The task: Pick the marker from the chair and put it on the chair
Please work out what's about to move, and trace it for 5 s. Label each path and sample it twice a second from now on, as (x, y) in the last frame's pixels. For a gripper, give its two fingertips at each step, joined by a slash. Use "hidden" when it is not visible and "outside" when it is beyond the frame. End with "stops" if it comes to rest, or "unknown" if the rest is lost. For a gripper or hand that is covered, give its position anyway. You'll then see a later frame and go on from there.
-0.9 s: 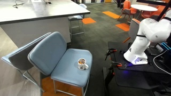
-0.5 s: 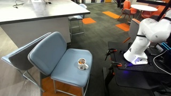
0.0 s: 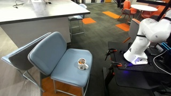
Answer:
gripper: (118, 7)/(121, 8) (116, 9)/(120, 10) (105, 19)/(107, 21) (94, 32)/(96, 36) (87, 42)/(89, 47) (84, 50)/(85, 56) (83, 51)/(84, 57) (82, 52)/(83, 57) (82, 56)/(83, 60) (81, 59)/(81, 63) (81, 61)/(81, 63)

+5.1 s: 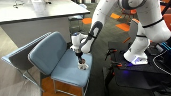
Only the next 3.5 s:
orange marker: (82, 64) (82, 64) (82, 64) (82, 62) (79, 61) (72, 64) (70, 69) (70, 68)
gripper: (80, 61)/(81, 64) (80, 62)/(80, 63) (80, 62)/(80, 63) (79, 59)/(79, 61) (76, 59)/(76, 60) (69, 62)/(69, 63) (68, 67)/(68, 68) (65, 66)/(65, 70)

